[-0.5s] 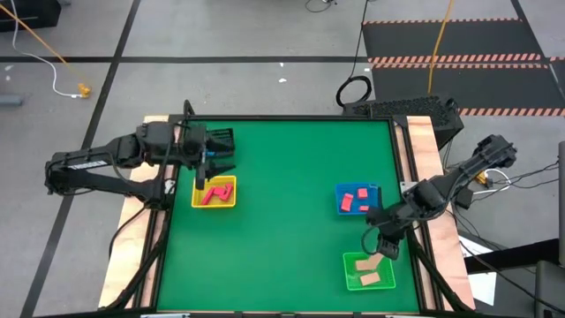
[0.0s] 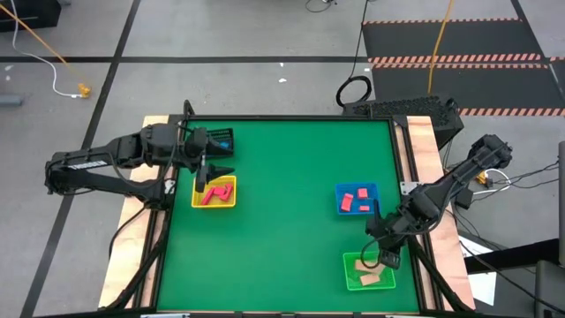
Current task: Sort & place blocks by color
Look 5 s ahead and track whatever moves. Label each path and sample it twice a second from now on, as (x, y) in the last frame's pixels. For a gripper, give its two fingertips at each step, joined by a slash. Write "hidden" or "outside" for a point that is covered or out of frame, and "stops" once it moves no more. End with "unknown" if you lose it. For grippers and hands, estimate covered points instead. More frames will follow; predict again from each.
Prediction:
long wooden block: (379, 267) (369, 268) (359, 269) (363, 270) stops
robot's left gripper: (234, 152)/(235, 169) (234, 152)/(235, 169) (234, 152)/(235, 169) (234, 152)/(235, 169) (232, 149)/(232, 167) (236, 156)/(237, 173) (239, 163)/(239, 177) (235, 167)/(235, 178) (234, 167)/(236, 178) (235, 169)/(237, 180) (234, 172)/(237, 183)
robot's right gripper: (383, 255)/(383, 252) (365, 256)/(365, 254) (363, 261)/(363, 254) (376, 271)/(375, 262) (367, 247)/(365, 238) (359, 213)/(359, 203) (359, 201)/(360, 191) (354, 201)/(355, 191) stops

